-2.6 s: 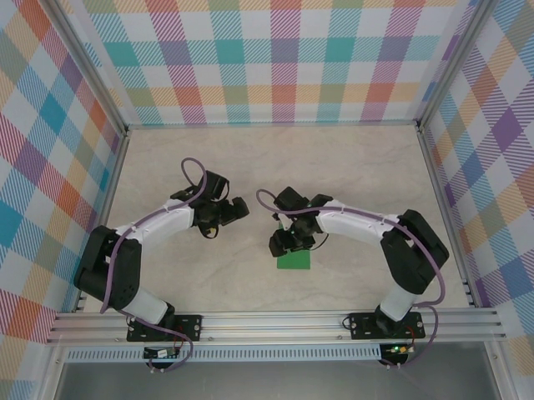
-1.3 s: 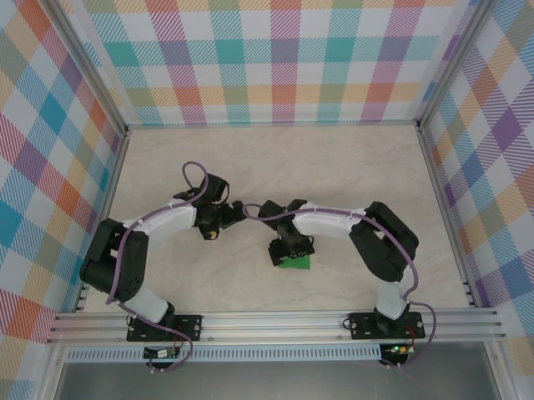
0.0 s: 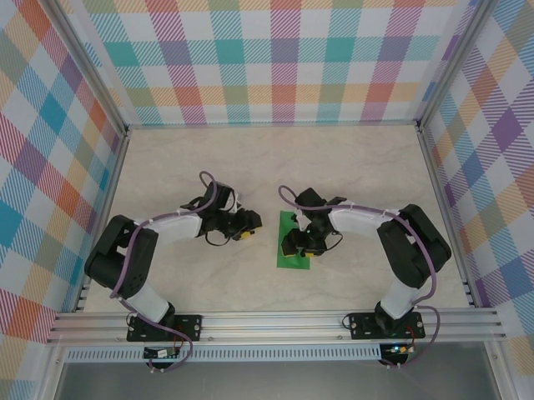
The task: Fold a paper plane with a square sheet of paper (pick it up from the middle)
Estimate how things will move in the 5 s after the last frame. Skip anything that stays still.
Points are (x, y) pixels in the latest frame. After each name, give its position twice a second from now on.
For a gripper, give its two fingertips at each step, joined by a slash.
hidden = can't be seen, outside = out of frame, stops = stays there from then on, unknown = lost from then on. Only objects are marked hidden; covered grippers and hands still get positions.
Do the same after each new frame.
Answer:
robot's left gripper: (254, 232)/(262, 227) (278, 245)/(279, 245) (282, 248)/(282, 248) (282, 248)/(282, 248) (283, 253)/(283, 253) (292, 248)/(292, 248) (293, 246)/(293, 246) (293, 245)/(293, 245) (293, 245)/(293, 245) (299, 241)/(299, 241) (300, 242)/(300, 242)
robot's right gripper: (286, 255)/(301, 256) (285, 254)/(299, 256) (284, 239)/(300, 241) (294, 242)/(299, 243) (296, 248)/(300, 250) (296, 243)/(301, 244) (299, 239)/(308, 243) (298, 242)/(306, 245) (302, 241)/(303, 241) stops

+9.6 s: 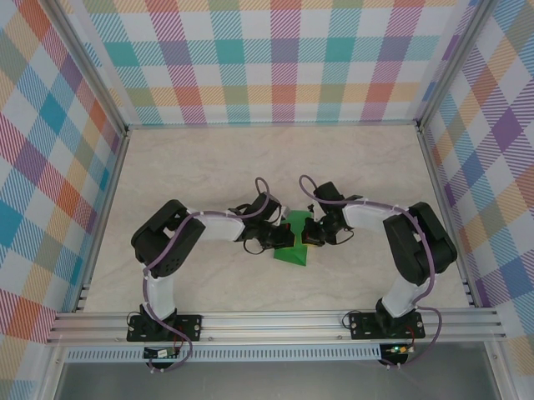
robot's left gripper: (293, 244)/(293, 244) (276, 233)/(276, 233) (287, 225)/(287, 225) (284, 238)/(284, 238) (283, 227)/(283, 227) (287, 237)/(287, 237) stops
robot's right gripper: (304, 244)/(304, 244) (304, 243)/(304, 243) (304, 243)/(304, 243) (304, 243)/(304, 243) (304, 243)/(304, 243) (303, 242)/(303, 242) (296, 237)/(296, 237) (289, 251)/(289, 251) (292, 253)/(292, 253) stops

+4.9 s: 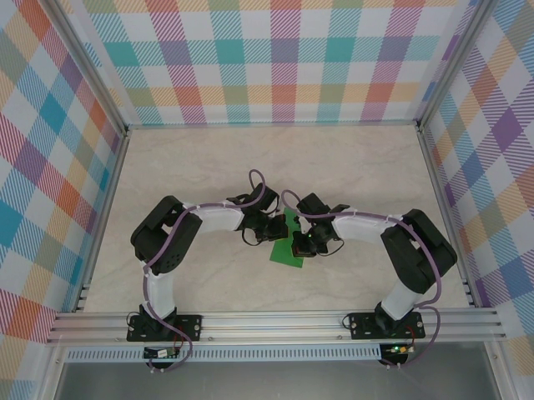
robot's left gripper: (286, 238)/(286, 238) (286, 237)/(286, 237) (286, 237)/(286, 237) (286, 238)/(286, 238) (286, 237)/(286, 237) (287, 237)/(288, 237) (289, 240)/(290, 240) (293, 249)/(293, 249) stops
robot's right gripper: (295, 255)/(295, 255) (292, 253)/(292, 253) (292, 257)/(292, 257) (296, 262)/(296, 262) (304, 265)/(304, 265) (301, 241)/(311, 244) (299, 240)/(303, 242) (302, 241)/(303, 241) stops

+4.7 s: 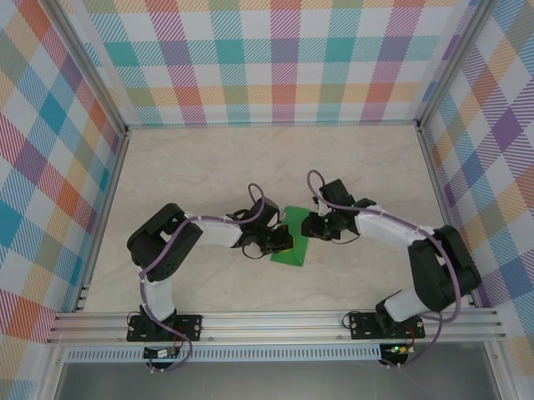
robot's left gripper: (293, 247)/(293, 247) (293, 247)/(293, 247) (292, 247)/(292, 247) (292, 247)/(292, 247) (292, 247)/(292, 247) (293, 247)/(293, 247) (295, 250)/(295, 250) (294, 250)/(294, 250) (281, 231)/(281, 231) (265, 212)/(277, 209) (263, 227)/(282, 216)
robot's right gripper: (303, 233)/(309, 234) (295, 254)/(295, 254) (295, 259)/(295, 259) (298, 263)/(298, 263) (301, 261)/(301, 261) (299, 262)/(299, 262) (299, 262)/(299, 262) (299, 262)/(299, 262) (300, 261)/(300, 261) (294, 238)/(304, 240) (296, 233)/(307, 237)

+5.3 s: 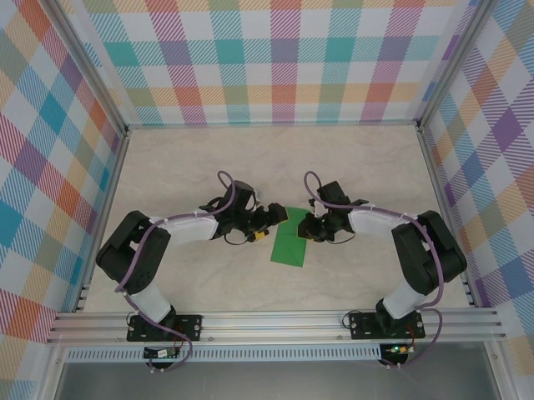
green folded paper: (291, 237) (292, 234) (293, 234) (290, 231) (286, 220) (260, 188) (241, 197) (243, 210) (253, 218) (262, 226) (266, 229)
robot's left gripper: (269, 232)/(287, 220) (281, 239)/(291, 232) (287, 238)/(294, 232) (290, 237)/(293, 235) (288, 231)/(288, 231) (246, 191)/(246, 191) (231, 200)/(231, 200) (256, 222)/(257, 222) (272, 232)/(277, 234) (277, 235)/(292, 238) (283, 238)/(291, 238)
robot's right gripper: (299, 235)/(302, 236) (304, 230)/(305, 231) (306, 231)/(307, 232) (304, 230)/(312, 233) (311, 215)/(331, 222) (321, 214)/(348, 223) (329, 214)/(357, 224) (332, 215)/(361, 226) (334, 218)/(362, 229) (329, 218)/(356, 230) (306, 230)/(310, 232)

